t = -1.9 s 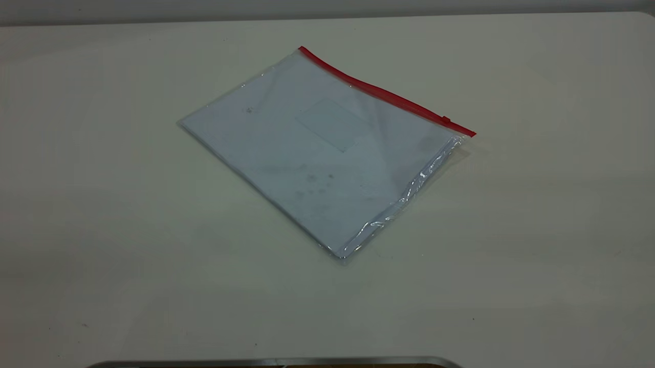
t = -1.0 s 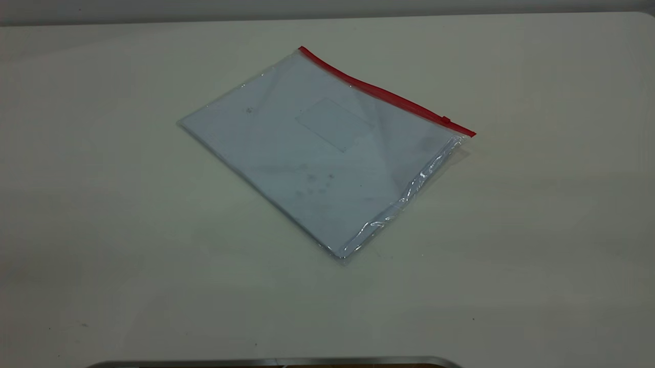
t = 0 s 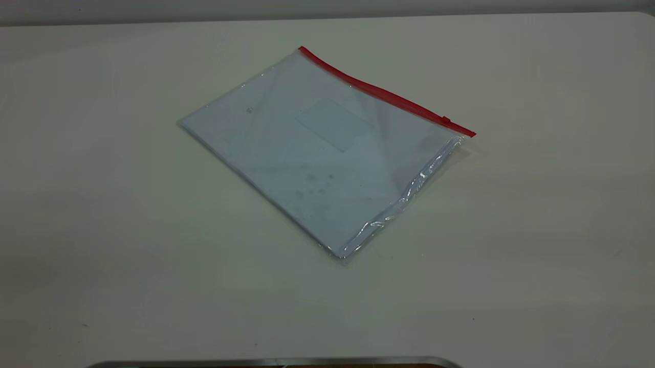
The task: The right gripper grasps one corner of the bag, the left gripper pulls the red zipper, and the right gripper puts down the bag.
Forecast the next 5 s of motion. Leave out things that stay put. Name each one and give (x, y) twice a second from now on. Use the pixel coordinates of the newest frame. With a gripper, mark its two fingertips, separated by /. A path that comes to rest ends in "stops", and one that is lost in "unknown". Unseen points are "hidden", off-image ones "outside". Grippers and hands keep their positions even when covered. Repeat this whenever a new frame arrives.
clear document bag with red zipper: (324, 144) (324, 144) (324, 144) (324, 144) (324, 144) (324, 144) (331, 154) (341, 169) (351, 184) (342, 173) (321, 168)
robot's right gripper: outside outside outside (552, 97)/(580, 106) (494, 140)/(518, 148) (448, 140)/(465, 151) (436, 135)/(449, 145) (423, 129)/(427, 131) (443, 150)/(444, 150) (422, 61)/(423, 61) (424, 66)/(424, 67)

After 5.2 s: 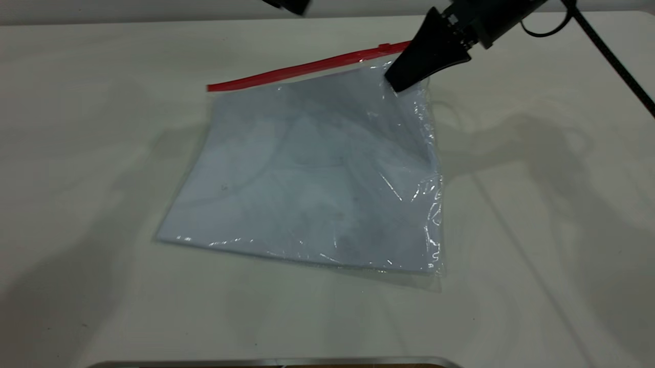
clear document bag with red zipper: (311, 169) (308, 170) (308, 170) (308, 170) (308, 170) (309, 168) (315, 157) (322, 147) (333, 143) (343, 139) (350, 143)
robot's left gripper: (296, 4)/(319, 10) (381, 26)/(393, 32) (406, 42)/(416, 46) (404, 58)/(415, 62) (406, 59)/(412, 61) (409, 57)/(411, 58) (401, 46)/(403, 47) (356, 51)/(357, 52) (266, 69)/(267, 70) (217, 87)/(218, 88) (205, 92)/(207, 93)
robot's right gripper: (397, 78)/(397, 78) (394, 79)/(394, 79) (393, 79)/(394, 79) (394, 80)/(394, 80) (394, 80)/(394, 80) (394, 78)/(395, 78) (399, 63)/(400, 63) (413, 47)/(413, 47) (435, 34)/(436, 34) stops

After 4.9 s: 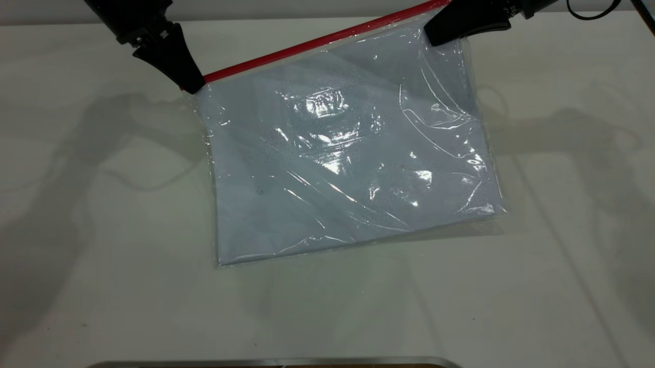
clear document bag with red zipper: (346, 138) (370, 167) stops
robot's left gripper: (204, 93)/(205, 94) outside outside outside outside outside outside outside outside outside outside
robot's right gripper: (436, 32)/(436, 32) (468, 52)/(482, 50) (597, 30)/(621, 25) outside outside outside outside outside outside outside outside

